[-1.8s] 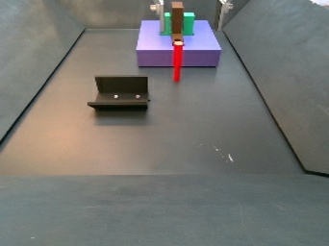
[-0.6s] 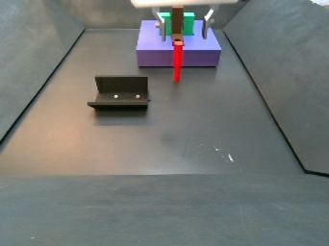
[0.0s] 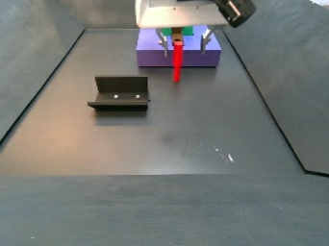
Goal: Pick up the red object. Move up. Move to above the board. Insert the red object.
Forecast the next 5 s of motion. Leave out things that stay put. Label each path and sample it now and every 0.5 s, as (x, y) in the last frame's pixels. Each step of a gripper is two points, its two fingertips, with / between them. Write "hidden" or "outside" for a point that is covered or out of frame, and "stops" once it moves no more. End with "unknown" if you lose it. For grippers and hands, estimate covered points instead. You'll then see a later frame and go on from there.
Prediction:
gripper: (166, 53)/(200, 51) (164, 57)/(196, 55) (161, 58)/(194, 57) (163, 60)/(196, 58) (163, 59)/(196, 58) (163, 61)/(196, 60) (163, 58)/(196, 58) (164, 58)/(197, 58) (173, 57)/(188, 57) (171, 57)/(186, 58) (170, 54)/(184, 55)

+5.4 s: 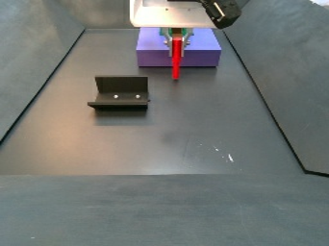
red peg: (176, 58) (176, 28) hidden hidden hidden hidden hidden (180, 8) (180, 16) (180, 20) (177, 24)
gripper: (168, 54)/(182, 54) (167, 25)/(183, 26) outside outside outside outside outside (171, 1)/(186, 2) (172, 11)/(186, 12) (172, 15)/(186, 15) (169, 20)/(183, 20)

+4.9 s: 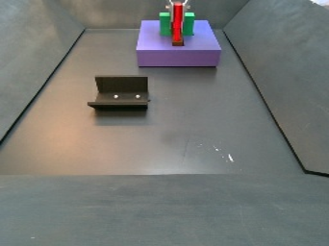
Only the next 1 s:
red peg: (177, 23) (178, 29) (178, 36)
gripper: (169, 19)/(183, 19) (170, 26)/(184, 26) (171, 34)/(184, 34)

